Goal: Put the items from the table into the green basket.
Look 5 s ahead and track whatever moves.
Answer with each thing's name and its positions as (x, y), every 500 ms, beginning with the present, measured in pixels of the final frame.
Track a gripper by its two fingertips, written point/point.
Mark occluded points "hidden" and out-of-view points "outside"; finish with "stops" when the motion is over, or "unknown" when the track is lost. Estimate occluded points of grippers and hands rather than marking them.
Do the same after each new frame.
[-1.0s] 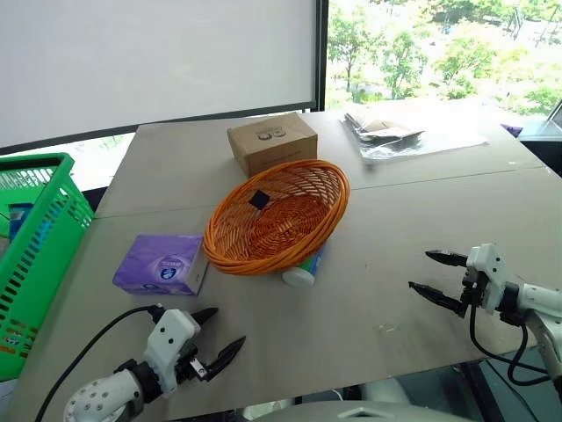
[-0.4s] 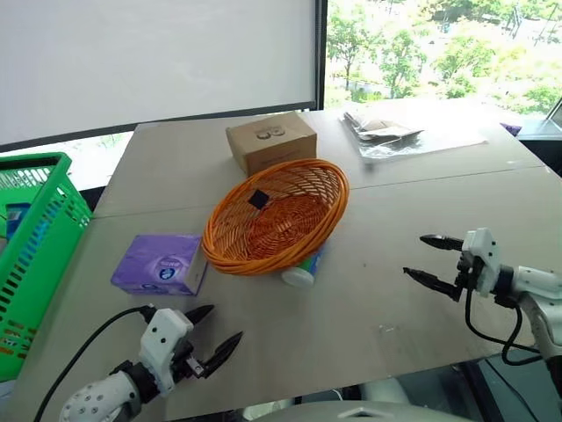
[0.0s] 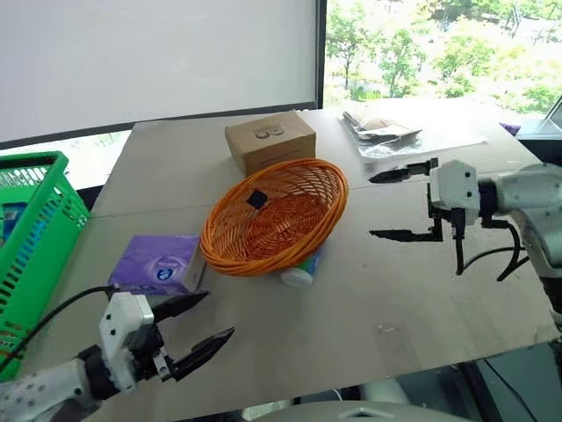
orange wicker basket: (274, 217) (292, 214) (305, 193) (401, 122) (438, 140) (469, 151) (477, 162) (483, 166) (490, 168) (499, 171) (507, 173)
purple tissue pack: (157, 266) (177, 253) (192, 243) (204, 237) (174, 255) (173, 255) (183, 249) (141, 251) (66, 257) (11, 258) (54, 222)
green and blue canister: (306, 251) (321, 250) (331, 248) (342, 248) (317, 249) (315, 249) (323, 250) (327, 250) (331, 251) (335, 252) (341, 253)
left gripper: (210, 292)/(234, 328) (144, 280)/(179, 318) (134, 278)/(176, 314) (168, 236)/(205, 270) (179, 235)/(214, 263) (175, 240)/(207, 259) (178, 243)/(201, 249) outside outside (0, 176)/(17, 177) (258, 204)/(300, 215)
right gripper: (369, 180)/(369, 232) (318, 210)/(339, 256) (342, 227)/(350, 240) (415, 164)/(411, 179) (432, 150)/(420, 182) (397, 171)/(388, 211) (368, 207)/(363, 250) (355, 194)/(351, 237) (342, 161)/(338, 202) (336, 136)/(331, 177) (388, 200)/(376, 235)

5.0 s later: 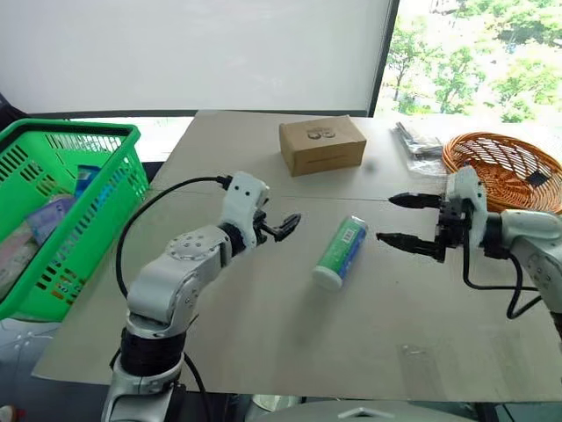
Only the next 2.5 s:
orange wicker basket: (507, 173) (476, 167) (446, 161) (449, 161) (463, 162) (478, 163)
purple tissue pack: (54, 222) (31, 242) (7, 262) hidden hidden hidden
green and blue canister: (341, 253) (327, 253) (314, 253) hidden hidden hidden
left gripper: (258, 204)/(300, 215) (289, 222)/(317, 236) (301, 236)/(322, 248) (239, 221)/(260, 231) (131, 192)/(154, 199) (22, 162)/(48, 167)
right gripper: (388, 200)/(376, 235) (406, 213)/(391, 247) (413, 218)/(396, 252) (395, 201)/(380, 238) (363, 172)/(351, 213) (331, 142)/(322, 188)

